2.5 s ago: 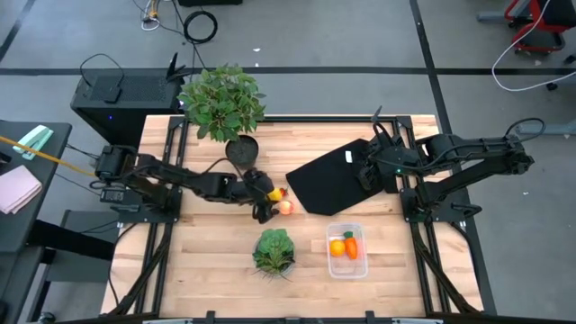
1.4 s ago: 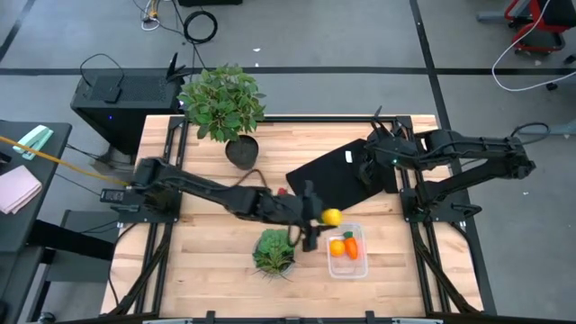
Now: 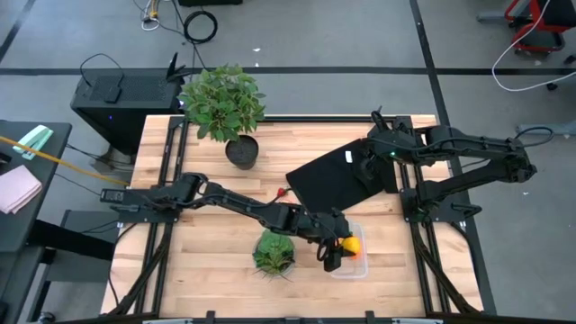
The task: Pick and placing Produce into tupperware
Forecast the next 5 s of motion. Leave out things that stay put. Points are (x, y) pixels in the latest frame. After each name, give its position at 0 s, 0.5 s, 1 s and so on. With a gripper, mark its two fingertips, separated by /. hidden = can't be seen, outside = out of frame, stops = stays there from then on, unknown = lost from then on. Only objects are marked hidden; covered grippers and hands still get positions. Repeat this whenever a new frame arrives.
yellow bell pepper: (350, 244) (351, 246) (351, 246) (346, 261) stops
robot's left gripper: (353, 239)/(355, 254) (353, 242)/(354, 256) (353, 242)/(354, 256) (343, 239)/(345, 255) (360, 232)/(361, 247) (352, 223)/(353, 238) (390, 192)/(387, 206) (330, 150)/(325, 162) (282, 170)/(280, 183) (268, 192)/(268, 196) (261, 188)/(262, 193)

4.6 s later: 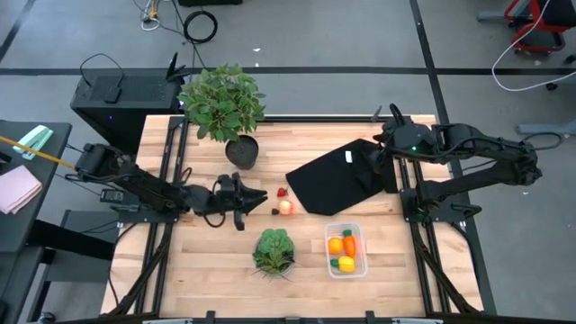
robot's left gripper: (267, 193)/(268, 197) (258, 189)/(259, 194) (252, 202)/(252, 207) (251, 196)/(251, 207) (258, 193)/(259, 203) (269, 196)/(269, 207) (270, 202)/(269, 213) (273, 204)/(271, 215) (273, 203)/(271, 217) (272, 203)/(271, 217) (277, 208)/(276, 221)
robot's right gripper: (364, 146)/(373, 138) (353, 147)/(363, 141) (345, 138)/(354, 134) stops

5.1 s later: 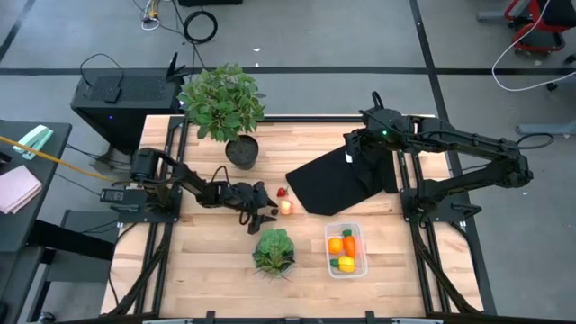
blackberry: (275, 212) (275, 212) (275, 212) (275, 211) (277, 206) (279, 202) (295, 201) (314, 196) (328, 212) (341, 227) (345, 233)
robot's left gripper: (278, 208)/(277, 220) (277, 209)/(276, 221) (277, 210)/(277, 219) (278, 209)/(277, 216) (279, 207)/(279, 214) (282, 200)/(282, 207) (299, 198)/(297, 206) (316, 194)/(315, 202) (334, 214)/(334, 222) (350, 228)/(350, 236) (347, 231)/(347, 239)

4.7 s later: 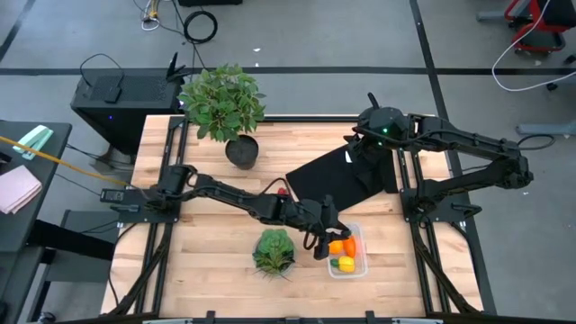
blackberry: (347, 233) (344, 233) (339, 241) stops
robot's left gripper: (348, 230)/(348, 237) (343, 228)/(344, 236) (341, 224)/(341, 234) (345, 220)/(346, 230) (321, 203)/(324, 210) (275, 188)/(279, 193) (239, 176)/(240, 178) (228, 171)/(230, 174) stops
robot's right gripper: (344, 137)/(352, 129) (344, 138)/(352, 130) (343, 138)/(351, 130) (343, 139)/(351, 131) (341, 143)/(348, 134) (322, 156)/(327, 146) (304, 161)/(308, 153) (292, 178)/(295, 170) (292, 187)/(293, 175) (294, 192)/(292, 181) (288, 192)/(286, 182)

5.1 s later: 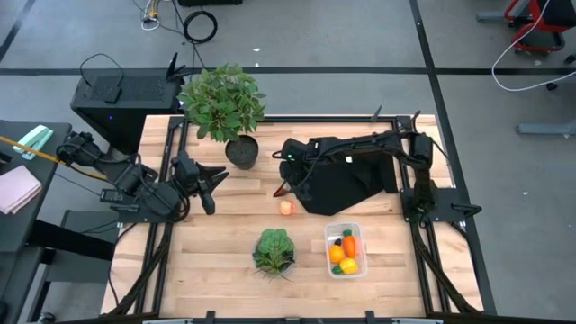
robot's right gripper: (289, 193)/(287, 183) (288, 195)/(286, 185) (287, 194)/(285, 185) (287, 194)/(285, 186) (287, 193)/(286, 186) (287, 192)/(286, 186) (286, 189)/(286, 189) (286, 189)/(286, 189) (283, 199)/(282, 191) (282, 199)/(283, 185) (277, 200)/(280, 187)

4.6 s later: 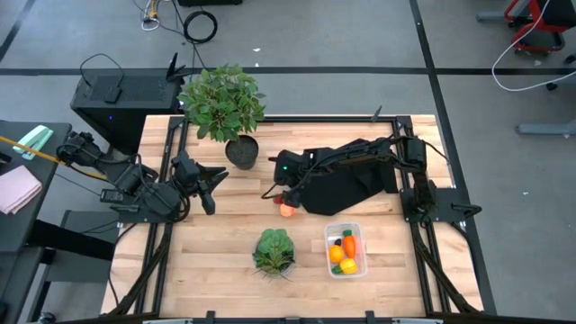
red strawberry: (278, 200) (278, 199) (278, 199) hidden hidden hidden hidden (281, 199) (281, 199) (278, 191) (272, 189)
robot's right gripper: (280, 199)/(282, 185) (275, 199)/(278, 187) (273, 197)/(276, 186) (266, 197)/(270, 187) (269, 200)/(272, 190) (273, 197)/(275, 189) (273, 194)/(276, 187) stops

